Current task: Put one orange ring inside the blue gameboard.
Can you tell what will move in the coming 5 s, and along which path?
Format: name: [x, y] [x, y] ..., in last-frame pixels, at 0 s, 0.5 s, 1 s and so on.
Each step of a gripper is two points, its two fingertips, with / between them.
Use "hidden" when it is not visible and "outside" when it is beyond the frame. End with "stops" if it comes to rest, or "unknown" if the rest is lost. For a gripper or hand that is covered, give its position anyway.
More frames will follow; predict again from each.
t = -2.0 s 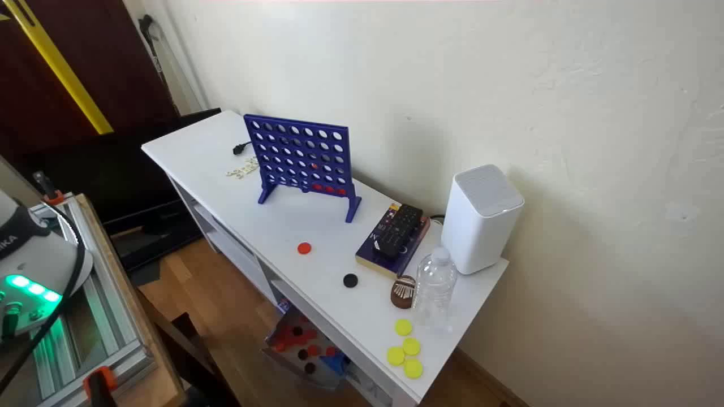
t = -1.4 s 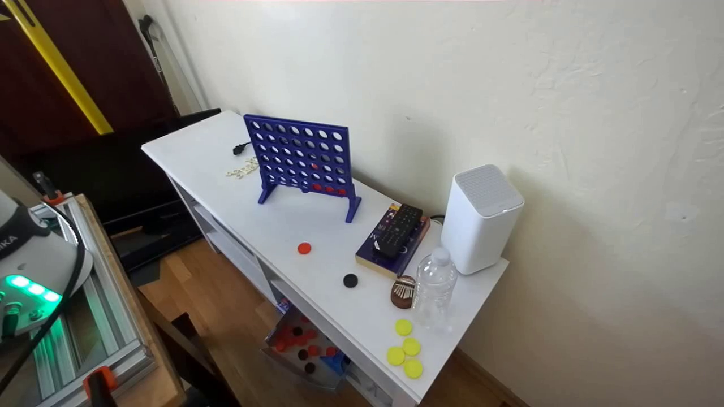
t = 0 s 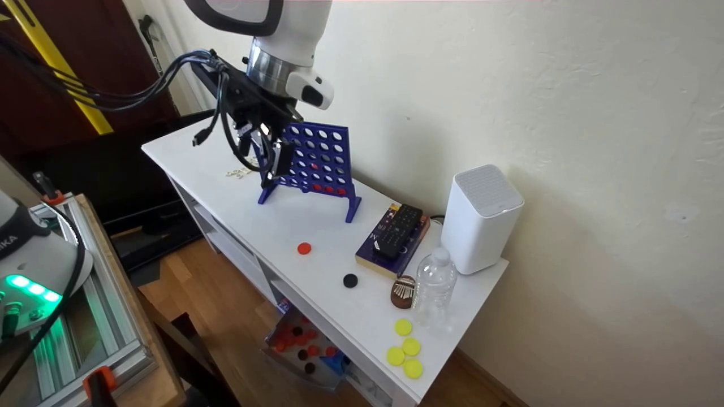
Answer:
gripper: [266, 187]/[243, 159] [268, 192]/[248, 164] [286, 223]/[269, 195] [299, 245]/[281, 217] [307, 252]/[291, 224] [307, 252]/[290, 225] [306, 250]/[290, 225] [311, 255]/[295, 231] [314, 257]/[299, 237] stops

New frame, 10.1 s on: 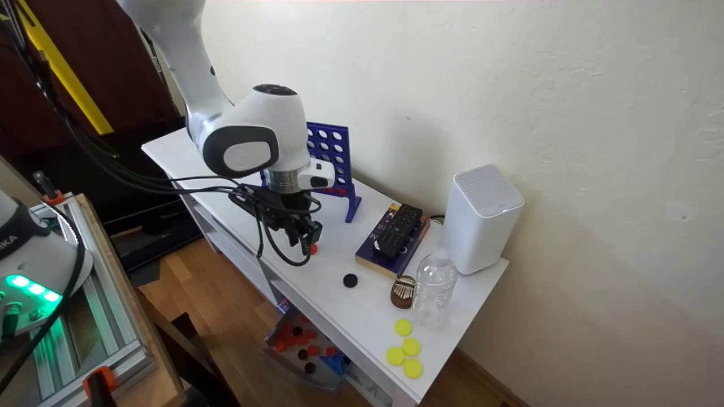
orange game disc: [311, 249] [311, 249] [311, 249] [311, 249] [311, 249] [311, 249] [313, 250] [313, 250] [312, 249] [305, 234] [294, 210]
gripper: [306, 253]/[294, 245] [315, 246]/[294, 232] [321, 242]/[296, 228] [323, 248]/[299, 234] [325, 253]/[301, 239] [324, 256]/[301, 243] [321, 255]/[309, 247] [321, 255]/[311, 249] [319, 254]/[309, 248] [312, 242]/[302, 236] [301, 211]/[290, 207]

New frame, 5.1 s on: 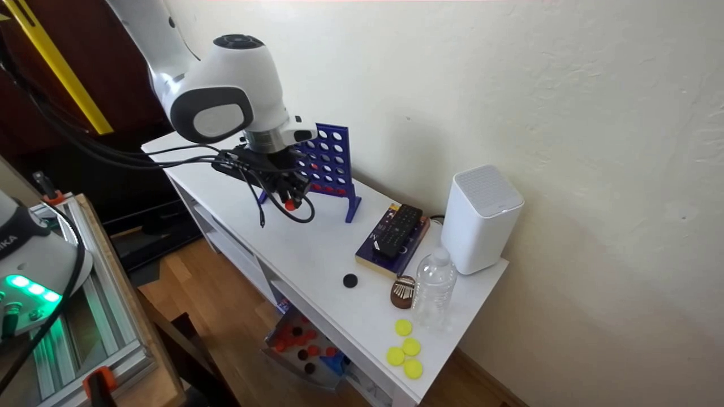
orange game disc: [291, 203] [283, 190] [284, 181] [289, 168] [292, 156] [291, 145] [288, 137] [281, 133] [276, 129] [274, 125] [273, 120]
gripper: [297, 205]/[286, 201] [290, 190]/[279, 186] [292, 179]/[281, 175] [298, 167]/[287, 163] [299, 154]/[287, 151] [299, 143]/[286, 141] [296, 133]/[283, 132] [289, 130]/[276, 128] [284, 126]/[270, 125] [282, 119]/[269, 116] [281, 115]/[268, 112]

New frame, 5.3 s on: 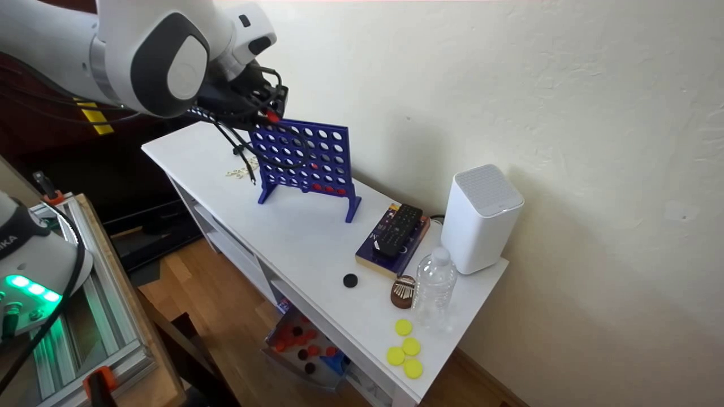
orange game disc: [273, 118] [275, 118] [277, 117] [278, 116] [283, 112] [289, 114] [292, 114] [292, 115] [292, 115] [292, 116] [301, 158]
gripper: [282, 115]/[268, 112] [285, 116]/[272, 112] [285, 116]/[272, 112] [287, 113]/[274, 109] [294, 113]/[281, 109] [300, 116]/[287, 111] [302, 117]/[289, 114] [302, 119]/[288, 115] [302, 118]/[289, 115] [302, 118]/[289, 115] [304, 122]/[283, 116]

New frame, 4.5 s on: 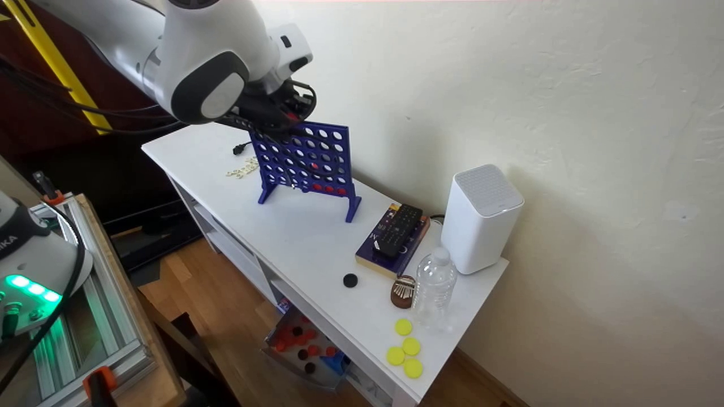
orange game disc: [292, 116] [301, 161] [305, 182] stops
gripper: [302, 119]/[289, 115] [304, 122]/[282, 116] [307, 122]/[272, 113] [313, 104]/[276, 96] [313, 98]/[276, 88] [304, 116]/[267, 104] [288, 138]/[250, 124] [283, 153]/[245, 138] [275, 170]/[239, 154] [276, 177]/[240, 160] [276, 177]/[240, 160]

